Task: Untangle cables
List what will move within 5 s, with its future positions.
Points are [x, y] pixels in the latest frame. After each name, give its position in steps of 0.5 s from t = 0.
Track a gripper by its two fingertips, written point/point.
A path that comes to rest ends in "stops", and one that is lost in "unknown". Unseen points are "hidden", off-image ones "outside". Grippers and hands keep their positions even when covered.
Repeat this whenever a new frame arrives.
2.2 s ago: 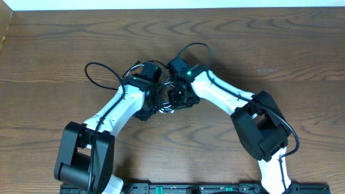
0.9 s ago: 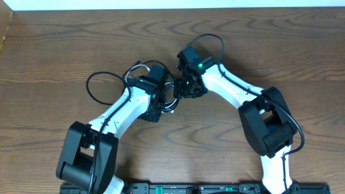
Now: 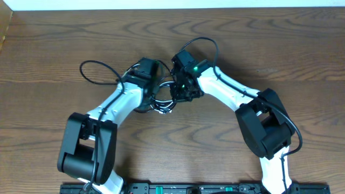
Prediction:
white cable: [154, 92] [154, 92] [154, 92] [154, 92] [154, 91] [153, 87] [151, 81] [152, 80] [153, 82] [154, 82] [157, 82]
black cable: [153, 88] [153, 88] [153, 88] [153, 88] [153, 88] [153, 82] [154, 72] [152, 71] [151, 72] [151, 74] [153, 75]
robot's left gripper: [146, 96]/[147, 95] [137, 93]/[139, 91] [129, 96]/[138, 89] [103, 99]/[118, 82] [102, 99]/[117, 82] [102, 99]/[117, 82] [115, 90]/[128, 77] [133, 77]/[141, 65] [139, 75]/[142, 64] [149, 75]/[151, 69] [153, 73]/[153, 72]
robot's right gripper: [174, 99]/[174, 99] [165, 90]/[166, 89] [156, 92]/[162, 90] [146, 110]/[154, 100] [151, 109]/[154, 101] [147, 98]/[147, 98] [157, 72]/[157, 72] [152, 75]/[152, 75] stops

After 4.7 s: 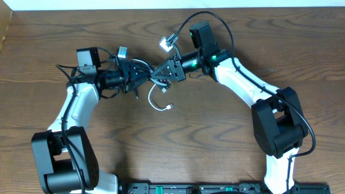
white cable: [154, 82] [158, 82] [155, 85] [155, 85] [154, 82] [153, 80] [149, 76] [141, 80] stops
black cable: [152, 74] [153, 76] [153, 78] [153, 79] [153, 78] [153, 77] [145, 73] [132, 80] [128, 84] stops
robot's left gripper: [152, 73]/[153, 72] [153, 74]/[153, 74] [153, 78]/[154, 78] [153, 79]/[153, 79] [151, 79]/[152, 78] [152, 79]/[152, 79] [140, 82]/[140, 82] [125, 87]/[126, 86] [123, 95]/[134, 85] [126, 105]/[139, 94] [139, 83]/[147, 78]
robot's right gripper: [152, 76]/[152, 76] [153, 73]/[153, 73] [167, 69]/[169, 69] [158, 78]/[162, 77] [150, 83]/[152, 81] [161, 72]/[161, 72] [183, 61]/[183, 61] [209, 73]/[212, 74] [199, 77]/[211, 79] [199, 90]/[212, 89] [204, 90]/[217, 89]

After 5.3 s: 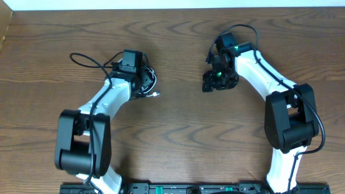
white cable: [140, 79] [161, 88] [166, 91] [166, 91] [166, 91] [164, 89] [168, 84] [169, 67] [156, 98] [151, 98] [149, 107]
black cable: [130, 84] [149, 86] [159, 89] [159, 89] [159, 89] [156, 87] [161, 84] [164, 78] [158, 118] [153, 126] [152, 126]
robot's left gripper: [136, 86]/[143, 81] [157, 95]/[159, 94] [164, 88]/[168, 87] [168, 91]/[179, 92] [174, 98]/[180, 98] [179, 101]/[180, 101] [180, 71]/[181, 71] [156, 43]/[157, 43] [132, 41]/[133, 41] [136, 39]/[137, 39] [136, 53]/[137, 53]
robot's right gripper: [203, 90]/[216, 88] [200, 92]/[213, 90] [214, 87]/[226, 86] [217, 89]/[229, 88] [215, 90]/[227, 89] [214, 90]/[225, 89] [214, 90]/[225, 89] [214, 90]/[225, 89] [213, 90]/[224, 89] [211, 90]/[223, 89] [188, 87]/[193, 86]

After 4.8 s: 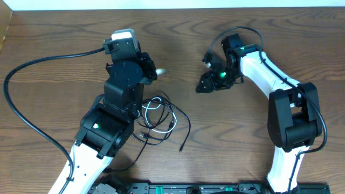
white cable: [151, 105] [147, 109] [144, 113] [142, 114] [142, 114] [140, 115] [143, 112] stops
robot's left gripper: [137, 44]/[138, 43] [134, 74]/[135, 74] [115, 85]/[116, 84] [106, 86]/[107, 86] [107, 88]/[108, 87] [104, 86]/[105, 86] [91, 83]/[97, 78] [99, 87]/[108, 79] [105, 96]/[114, 87] [107, 97]/[116, 89] [107, 97]/[117, 89]
robot's right gripper: [195, 90]/[204, 89] [176, 91]/[179, 90] [160, 94]/[163, 92] [149, 105]/[155, 102] [150, 108]/[156, 107] [153, 111]/[156, 111] [161, 100]/[161, 100] [158, 89]/[164, 87] [156, 108]/[161, 108] [152, 110]/[155, 110] [158, 109]/[158, 109]

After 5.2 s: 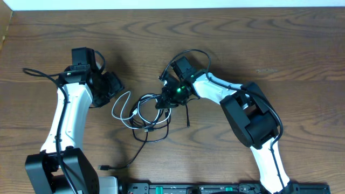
white cable: [141, 112] [139, 107] [144, 105] [144, 105] [144, 105] [144, 105] [144, 105] [144, 105] [144, 106] [143, 107] [143, 108]
black cable: [149, 122] [146, 113] [150, 107] [150, 107] [150, 107] [150, 107] [150, 107] [150, 107] [150, 108] stops
robot's left gripper: [111, 96]/[124, 85] [125, 88]/[138, 77] [125, 88]/[138, 77] [120, 90]/[134, 79] [113, 93]/[128, 82] [106, 94]/[117, 86] [111, 90]/[114, 87] [115, 94]/[119, 91] stops
robot's right gripper: [156, 107]/[156, 107] [151, 89]/[151, 89] [168, 73]/[168, 73] [179, 70]/[179, 70] [186, 69]/[188, 68] [165, 80]/[170, 78] [153, 75]/[157, 72] [149, 84]/[153, 80] [151, 88]/[154, 85] [151, 91]/[153, 88] [148, 92]/[151, 89]

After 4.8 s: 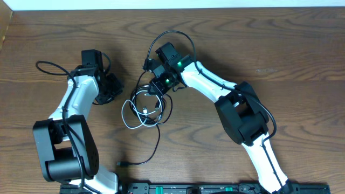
white cable: [143, 108] [143, 109] [143, 110] [142, 112] [144, 108] [144, 108] [144, 108] [144, 109] [144, 104] [170, 63] [222, 59]
black cable: [149, 110] [148, 110] [148, 112] [148, 113] [150, 112] [150, 112] [150, 112] [150, 112] [150, 111] [164, 84] [239, 79]
robot's left gripper: [115, 94]/[119, 91] [115, 94]/[119, 91] [115, 94]/[119, 91] [115, 94]/[119, 91] [123, 89]/[128, 85] [116, 92]/[123, 87] [106, 99]/[116, 90] [99, 102]/[109, 92] [99, 102]/[108, 92] [99, 102]/[109, 92] [118, 90]/[129, 77]
robot's right gripper: [148, 92]/[151, 89] [144, 88]/[147, 86] [146, 97]/[149, 95] [146, 98]/[146, 98] [158, 78]/[158, 78] [163, 56]/[167, 52] [139, 93]/[147, 87] [130, 113]/[135, 109] [137, 96]/[137, 96] [179, 37]/[179, 37] [205, 20]/[205, 20]

